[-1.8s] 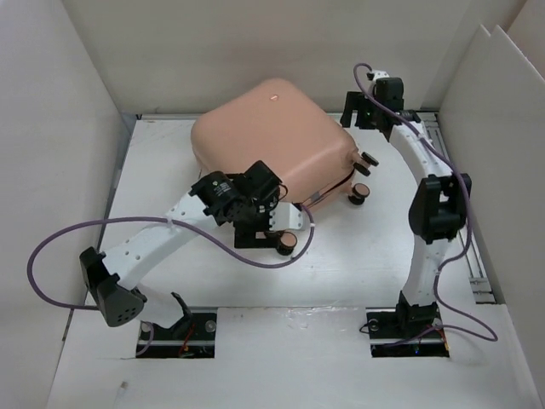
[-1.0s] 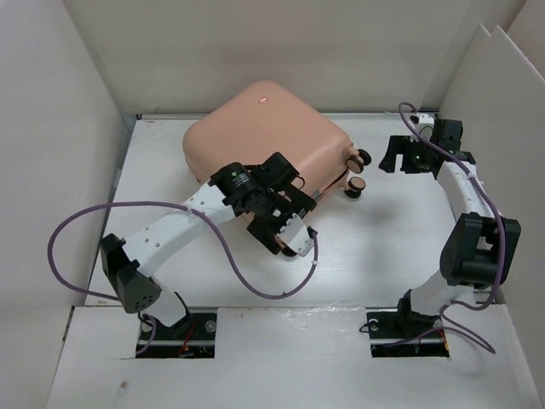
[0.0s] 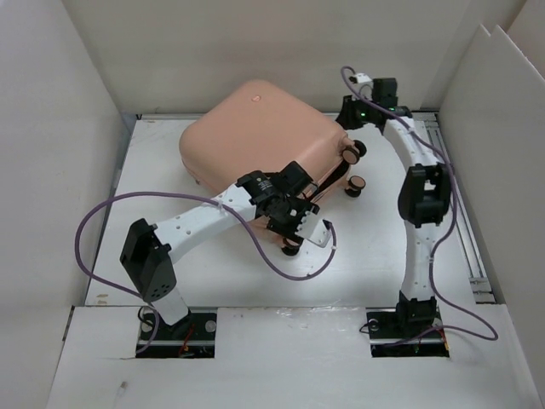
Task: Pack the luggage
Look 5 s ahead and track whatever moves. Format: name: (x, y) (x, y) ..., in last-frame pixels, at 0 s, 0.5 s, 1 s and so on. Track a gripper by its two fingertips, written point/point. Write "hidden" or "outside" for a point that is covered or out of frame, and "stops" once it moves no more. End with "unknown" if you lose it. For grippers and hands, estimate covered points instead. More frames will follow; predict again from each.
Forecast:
pink hard-shell suitcase: (264, 156) (232, 167) (243, 177) (229, 168) stops
robot's left gripper: (296, 214)/(289, 228) (309, 207)/(309, 222) (325, 227)/(325, 241) (322, 179)/(326, 192) stops
robot's right gripper: (333, 124)/(336, 123) (278, 117)/(278, 117) (344, 131)/(358, 127) (357, 205)/(374, 197) (314, 233)/(327, 218) (297, 223)/(309, 211) (291, 219)/(300, 211) (296, 215)/(296, 215) (296, 216)/(297, 215) (296, 218)/(301, 214) (306, 210)/(306, 210)

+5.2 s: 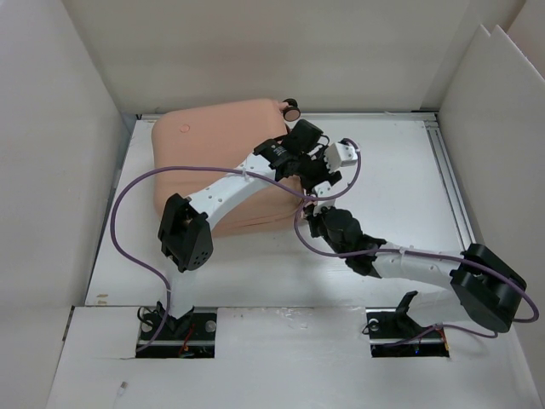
robot's right gripper: (305, 210)/(306, 210) (298, 215)/(305, 210) (308, 228)/(315, 221) (301, 231)/(306, 225) (298, 217)/(304, 209) (296, 210)/(302, 201) (297, 212)/(305, 201) (298, 214)/(305, 204) (298, 217)/(300, 215) (296, 216)/(301, 210) (298, 211)/(298, 210)

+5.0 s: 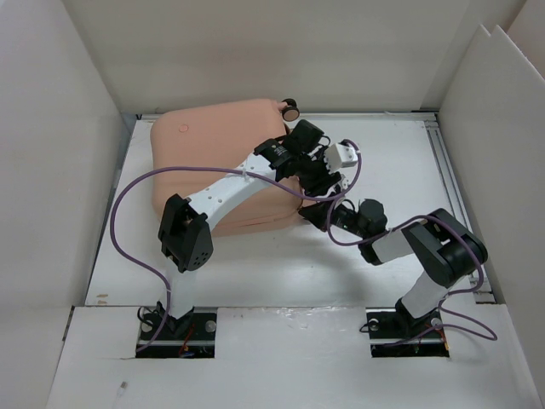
pink hard-shell suitcase: (228, 167) (227, 167) (227, 169) (227, 175) (228, 183) (226, 183) (223, 182) (220, 181) (223, 178) (231, 173) (253, 166)
robot's left gripper: (322, 179)/(326, 191) (321, 179)/(325, 192) (319, 187)/(320, 200) (296, 213)/(293, 228) (278, 240)/(273, 255) (276, 237)/(272, 252) (268, 225)/(265, 260) (177, 168)/(183, 169) (120, 226)/(122, 225) (139, 165)/(142, 166) (207, 108)/(220, 116)
robot's right gripper: (298, 211)/(298, 210) (297, 211)/(297, 211) (302, 206)/(302, 206) (298, 195)/(298, 195) (318, 176)/(318, 176) (313, 159)/(313, 159) (304, 155)/(304, 155) (299, 154)/(299, 154) (300, 154)/(300, 154) (313, 184)/(313, 184) (289, 239)/(289, 239)

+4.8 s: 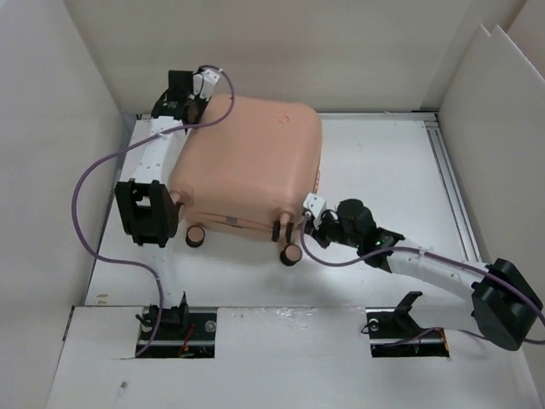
pink hard-shell suitcase: (247, 170) (263, 159) (261, 158) (261, 157) (261, 152) stops
robot's left gripper: (190, 116)/(196, 119) (208, 137)/(231, 166) (233, 209)/(243, 238) (235, 212)/(251, 237) (238, 214)/(247, 226) (234, 214)/(243, 225) stops
robot's right gripper: (300, 229)/(300, 229) (275, 234)/(275, 234) (268, 231)/(268, 231) (268, 229)/(268, 229) (283, 215)/(283, 215) (311, 194)/(320, 188) (265, 223)/(278, 211) (267, 231)/(282, 222) (259, 234)/(274, 225) (263, 225)/(270, 223) (258, 226)/(265, 223)

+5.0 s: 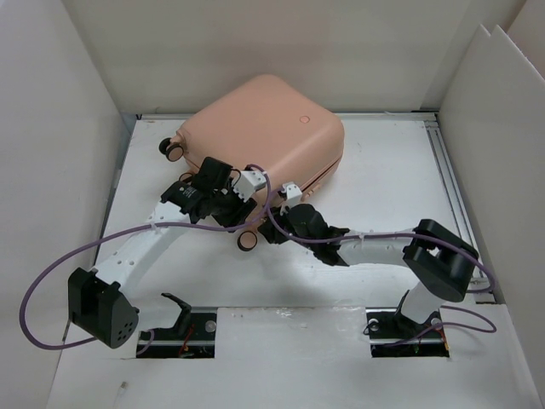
robot's right gripper: (259, 226)/(264, 224) (265, 223)/(265, 223) (263, 225)/(268, 222) (260, 225)/(265, 223) (262, 224)/(262, 224) (280, 215)/(280, 215) (271, 216)/(285, 209) (259, 221)/(272, 213) (258, 239)/(272, 230) (253, 229)/(267, 222) (258, 227)/(264, 225)

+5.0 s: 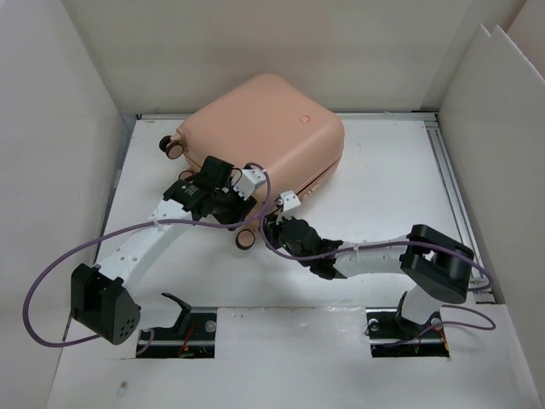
robot's left gripper: (233, 212)/(243, 222) (233, 212)/(243, 222) (233, 212)/(243, 222) (233, 212)/(243, 222) (234, 212)/(243, 222) (235, 211)/(244, 222) (236, 210)/(246, 221) (234, 211)/(243, 222) (223, 219)/(232, 232) (216, 217)/(231, 239) (169, 188)/(172, 189)
robot's right gripper: (259, 226)/(263, 225) (261, 224)/(265, 223) (259, 223)/(263, 222) (261, 222)/(265, 221) (261, 221)/(261, 221) (265, 221)/(265, 221) (289, 211)/(289, 211) (324, 182)/(324, 182) (346, 154)/(346, 154) (329, 143)/(329, 143) (326, 142)/(326, 142)

